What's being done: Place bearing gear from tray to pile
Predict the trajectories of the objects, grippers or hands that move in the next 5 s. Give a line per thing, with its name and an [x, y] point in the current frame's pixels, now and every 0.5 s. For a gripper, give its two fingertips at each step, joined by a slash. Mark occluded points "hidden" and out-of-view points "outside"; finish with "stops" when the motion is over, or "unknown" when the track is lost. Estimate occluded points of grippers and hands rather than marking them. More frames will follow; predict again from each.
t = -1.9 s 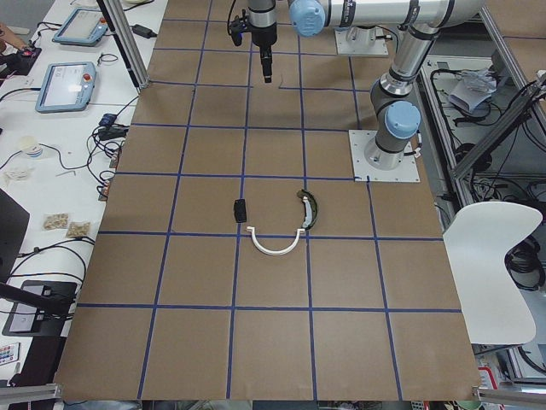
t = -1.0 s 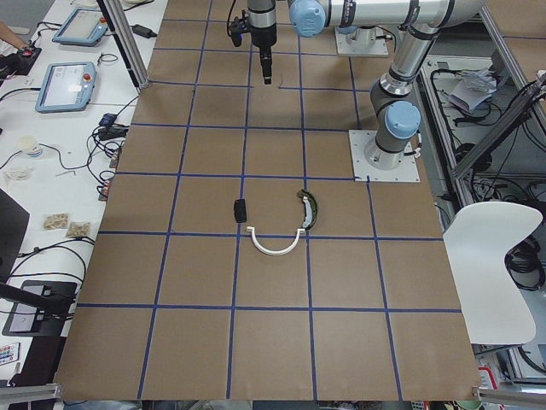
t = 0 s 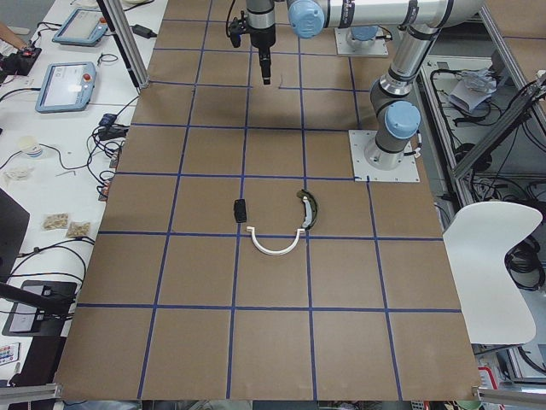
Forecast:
robot's left gripper: [267, 85]/[266, 68] [267, 86]/[266, 69] [266, 88]/[264, 71] [260, 94]/[259, 78] [257, 98]/[255, 82] [240, 98]/[241, 82] [224, 95]/[226, 80] [228, 89]/[229, 75] [228, 85]/[228, 71] [228, 88]/[229, 74] [231, 90]/[231, 77]
robot's right gripper: outside outside [251, 31]/[249, 28] [245, 57]/[243, 53] [245, 60]/[243, 56] [249, 29]/[245, 24] outside outside outside outside outside

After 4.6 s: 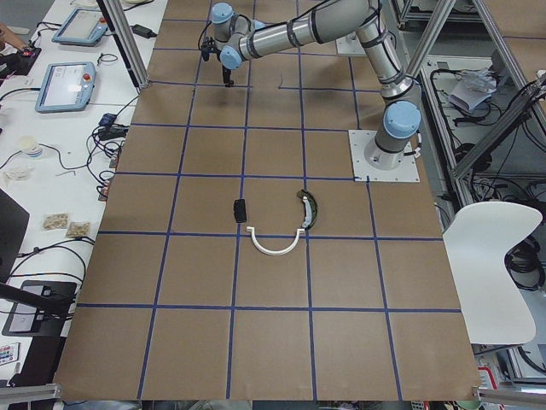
small black bearing gear: [231, 82] [231, 82] [231, 82] [231, 82] [224, 98] [220, 116] [239, 160] [254, 196] [259, 206] [263, 217] [266, 225]
robot's left gripper: [229, 89]/[229, 75] [231, 91]/[232, 78] [233, 89]/[234, 84] [232, 85]/[232, 83] [224, 92]/[224, 90] [220, 121]/[221, 118] [236, 162]/[237, 159] [257, 198]/[258, 194] [268, 208]/[268, 205] [271, 215]/[271, 207] [268, 216]/[270, 194]
robot's right gripper: outside outside outside outside outside outside outside outside outside outside [252, 47]/[250, 44]

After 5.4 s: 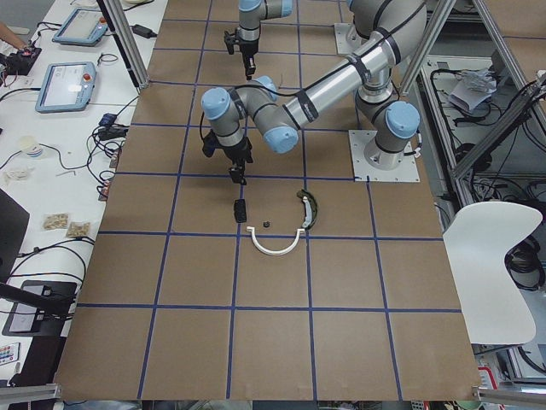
small black bearing gear: [249, 78] hidden hidden hidden [248, 92] [248, 92] [249, 93] [251, 93] [256, 96] [261, 99] [267, 102]
robot's left gripper: [248, 188]/[253, 167] [232, 148]/[237, 130] [228, 119]/[233, 103] [233, 94]/[243, 81] [241, 90]/[252, 79] [241, 93]/[253, 83] [243, 96]/[254, 87] [247, 95]/[250, 93] [243, 92]/[243, 92] [244, 95]/[245, 94] [252, 101]/[264, 92]
robot's right gripper: [250, 79]/[248, 76] [250, 65]/[247, 55] [259, 1]/outside outside outside outside outside outside outside outside outside

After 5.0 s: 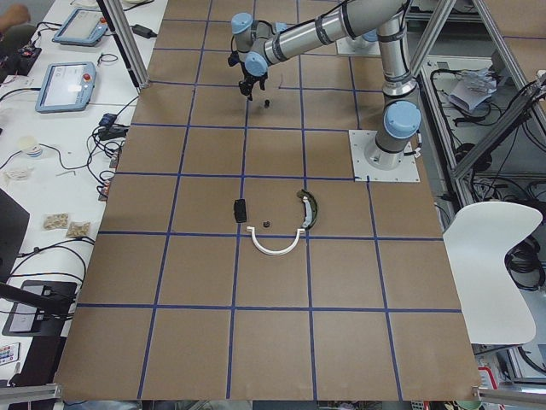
small black bearing gear: [267, 102] [267, 102] [267, 102] [267, 102] [266, 102] [263, 115] [258, 149] [253, 182] [252, 201] [253, 209] [252, 213]
robot's left gripper: [253, 102]/[264, 92] [256, 107]/[268, 96] [258, 110]/[271, 99] [261, 110]/[270, 101] [265, 107]/[267, 105] [257, 106]/[259, 104] [239, 130]/[241, 127] [248, 184]/[249, 180] [257, 205]/[258, 202] [259, 209]/[260, 205] [264, 215]/[267, 202]

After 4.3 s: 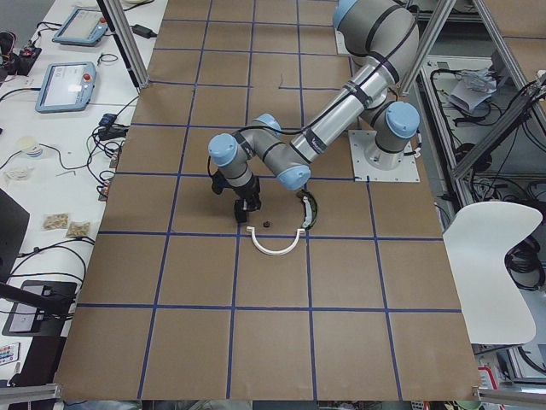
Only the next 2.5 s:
small black bearing gear: [253, 208] [252, 212] [251, 216] stops
robot's left gripper: [258, 208]/[259, 205] [263, 213]/[265, 205] [262, 215]/[267, 193] [248, 176]/[251, 156] [241, 116]/[245, 98] [250, 84]/[253, 66]
robot's right gripper: outside outside outside outside [300, 3]/outside [299, 5]/outside

